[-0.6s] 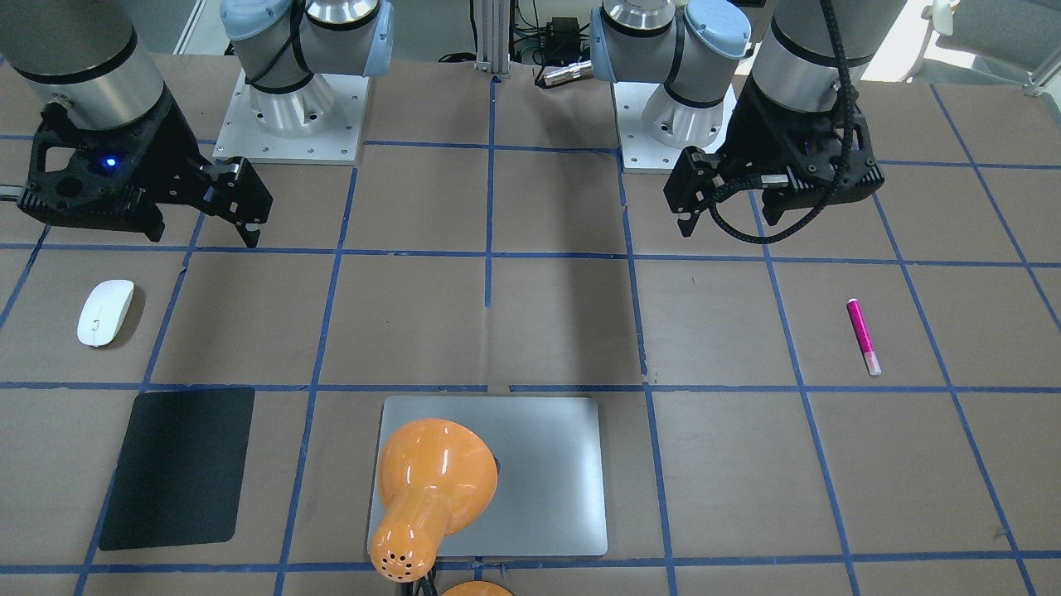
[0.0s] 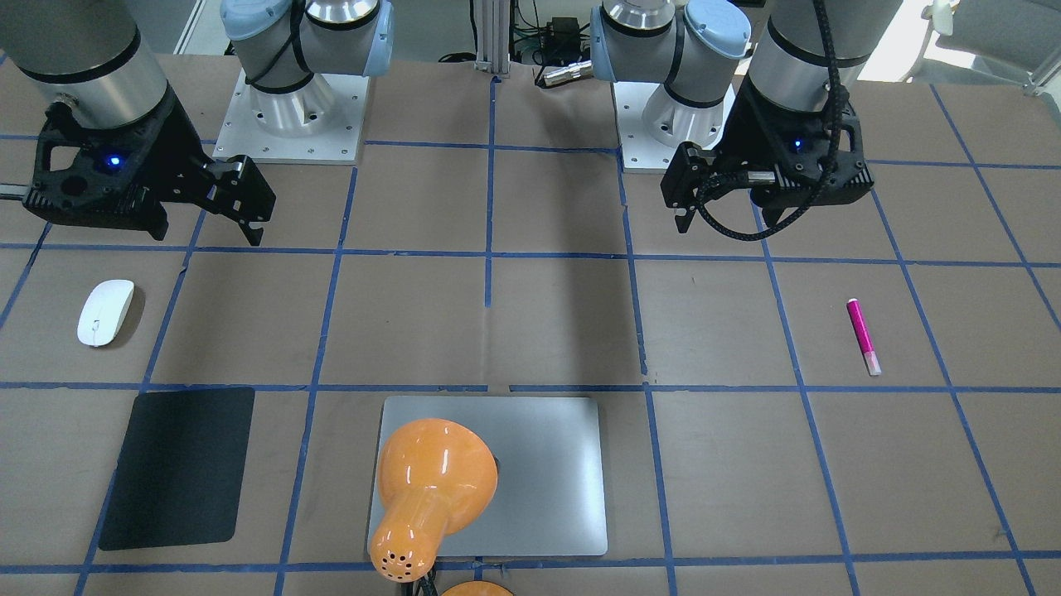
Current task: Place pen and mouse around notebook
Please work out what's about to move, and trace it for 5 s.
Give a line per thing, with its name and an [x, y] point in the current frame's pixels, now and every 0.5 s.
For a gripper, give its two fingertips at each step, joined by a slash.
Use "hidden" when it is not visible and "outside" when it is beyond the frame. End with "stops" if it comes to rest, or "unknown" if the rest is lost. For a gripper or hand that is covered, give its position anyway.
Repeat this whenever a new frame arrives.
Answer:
white computer mouse: [106, 311] [106, 311] [106, 311] [106, 311] [106, 311] [92, 329] [58, 369] [60, 410] [113, 453] [155, 472] [162, 471]
pink pen: [864, 336] [864, 336] [864, 336] [864, 336] [864, 336] [856, 336] [836, 336] [764, 328] [621, 309] [521, 299] [500, 307]
robot's left gripper: [763, 221]/[684, 226] [817, 223]/[738, 226] [900, 271]/[835, 268] [904, 327]/[847, 321] [889, 335]/[838, 331] [869, 336]/[853, 335] [861, 335]/[851, 335] [770, 334]/[762, 338] [606, 314]/[601, 322] [514, 296]/[512, 305] [492, 303]/[491, 313]
robot's right gripper: [256, 239]/[169, 234] [223, 241]/[134, 246] [119, 270]/[46, 271] [123, 297]/[65, 294] [135, 303]/[79, 301] [131, 313]/[84, 312] [89, 336]/[48, 336] [88, 431]/[38, 434] [155, 474]/[107, 479] [186, 468]/[143, 471] [186, 475]/[116, 479]

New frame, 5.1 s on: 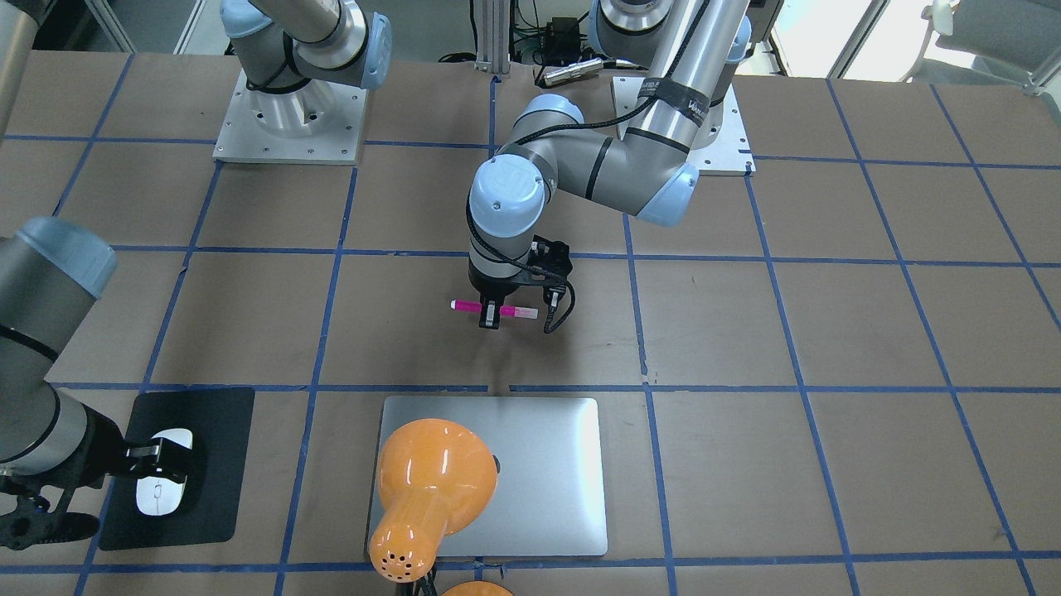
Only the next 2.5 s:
robot's left gripper: [491, 305]/[490, 316] [491, 299]/[486, 332] [549, 261]/[507, 301] [714, 207]/[640, 216] [780, 208]/[701, 205] [782, 209]/[703, 209]
robot's right gripper: [185, 473]/[110, 479] [231, 358]/[141, 366] [260, 233]/[165, 237] [265, 231]/[172, 234] [269, 236]/[177, 234] [272, 235]/[181, 233]

